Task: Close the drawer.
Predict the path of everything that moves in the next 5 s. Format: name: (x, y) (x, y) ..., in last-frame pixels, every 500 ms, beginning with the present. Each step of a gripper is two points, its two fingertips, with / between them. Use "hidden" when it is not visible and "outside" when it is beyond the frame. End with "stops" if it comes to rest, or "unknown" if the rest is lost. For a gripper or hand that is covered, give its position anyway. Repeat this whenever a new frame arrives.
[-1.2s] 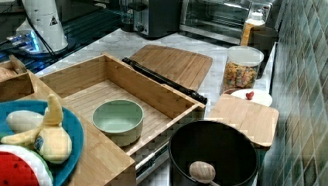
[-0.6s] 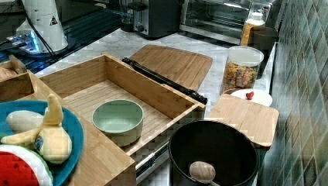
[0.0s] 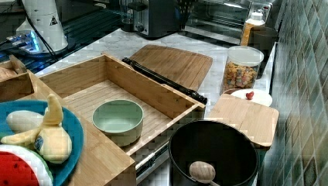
wooden drawer with black handle: (122, 106) (122, 106) (122, 106) (122, 106) (121, 107) (118, 108) (115, 110) (101, 118) (80, 130) (61, 140) (56, 144)
light green bowl: (118, 122) (118, 122) (118, 122) (118, 122) (117, 123) (114, 125) (110, 127) hidden hidden hidden hidden
black robot gripper: (181, 28)/(183, 29) (182, 43)/(185, 44) (182, 58)/(186, 59) (180, 71)/(184, 72) (176, 79)/(180, 80) (171, 82)/(175, 83) (166, 85)/(170, 87) (151, 94)/(155, 96) (130, 107)/(134, 109) (113, 118)/(116, 120) (109, 121)/(113, 123)

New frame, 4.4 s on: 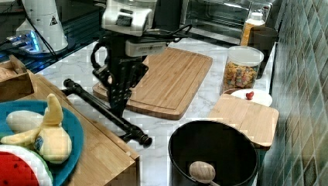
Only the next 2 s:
wooden drawer with black handle: (63, 140) (57, 143) (52, 146) stops
black robot gripper: (113, 118)/(117, 119) (110, 121)/(113, 122) (106, 124)/(110, 125) stops

